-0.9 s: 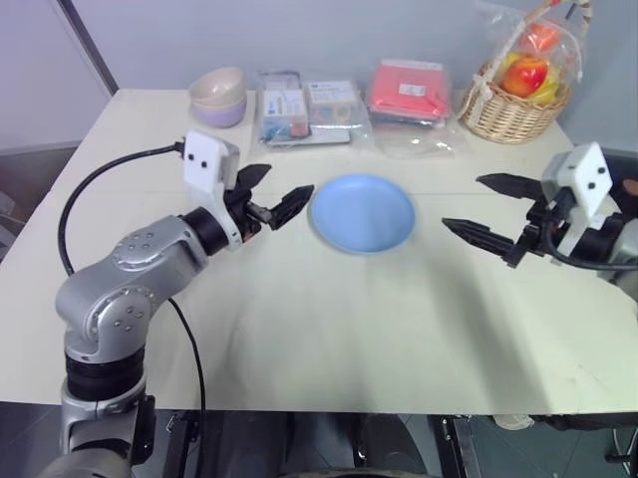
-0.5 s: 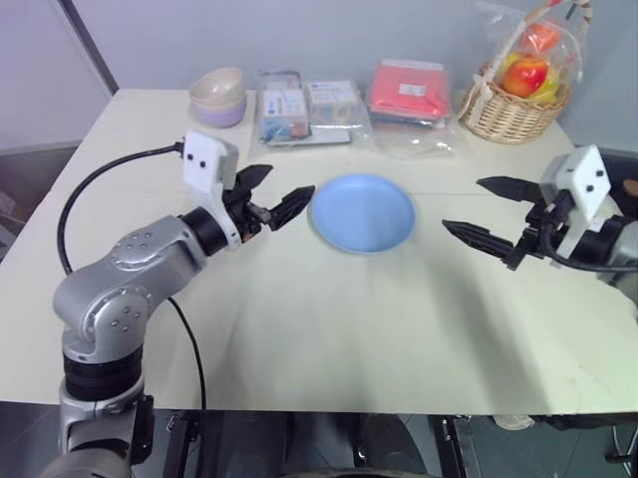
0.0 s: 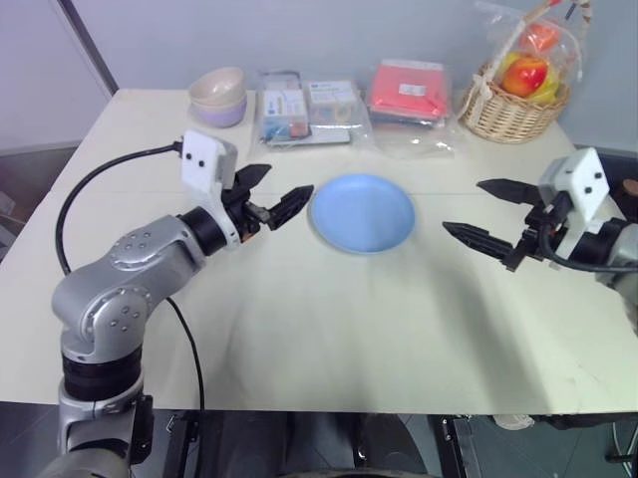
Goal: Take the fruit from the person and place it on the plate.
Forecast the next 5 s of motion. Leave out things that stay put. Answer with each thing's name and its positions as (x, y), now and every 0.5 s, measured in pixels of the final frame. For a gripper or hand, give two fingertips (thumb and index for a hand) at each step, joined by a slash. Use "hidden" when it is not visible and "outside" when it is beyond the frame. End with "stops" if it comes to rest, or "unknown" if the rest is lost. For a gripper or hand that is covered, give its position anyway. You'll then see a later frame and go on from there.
yellow mango: hidden hidden hidden hidden hidden hidden (327, 38) (322, 43) (317, 48) (321, 42) (346, 110)
left gripper: (271, 166)/(313, 185) (271, 166)/(313, 185) (271, 166)/(313, 185) (271, 166)/(313, 185) (273, 163)/(315, 182) (275, 156)/(318, 174) (278, 149)/(320, 166) (269, 88)/(317, 99) (302, 58)/(352, 76) (308, 55)/(353, 69) (338, 116)/(368, 135)
right gripper: (476, 184)/(442, 223) (475, 185)/(441, 223) (474, 185)/(440, 223) (474, 185)/(440, 224) (474, 184)/(439, 223) (475, 180)/(439, 219) (475, 177)/(439, 216) (474, 170)/(437, 210) (474, 172)/(436, 212) (480, 170)/(441, 210) (477, 175)/(434, 213)
person's hand: outside outside outside outside outside outside (331, 15)/(305, 11) (325, 13)/(299, 8) (319, 27)/(293, 14) (322, 32)/(295, 16) (482, 109)/(467, 98)

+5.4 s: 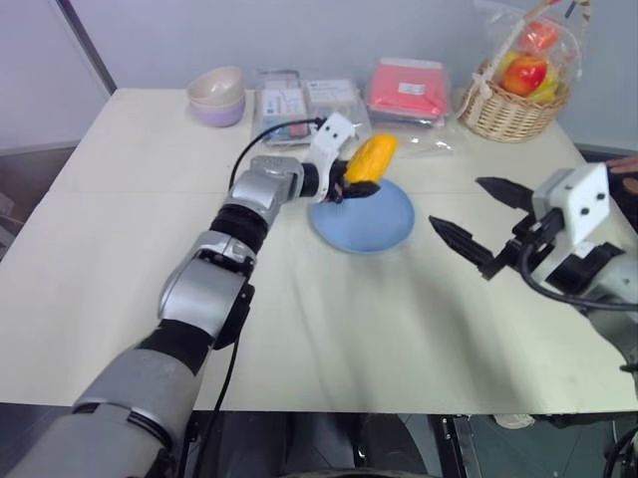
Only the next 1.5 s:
yellow mango: (367, 165) (365, 198) (365, 213) (365, 214)
left gripper: (363, 164)/(380, 187) (356, 197)/(373, 220) (357, 188)/(379, 212) (319, 156)/(349, 180)
right gripper: (475, 179)/(429, 216) (490, 195)/(438, 228) (495, 202)/(441, 233) (488, 204)/(441, 239)
person's hand: (610, 170)/(605, 163) (605, 194)/(596, 185) (602, 194)/(591, 188) (607, 201)/(597, 189)

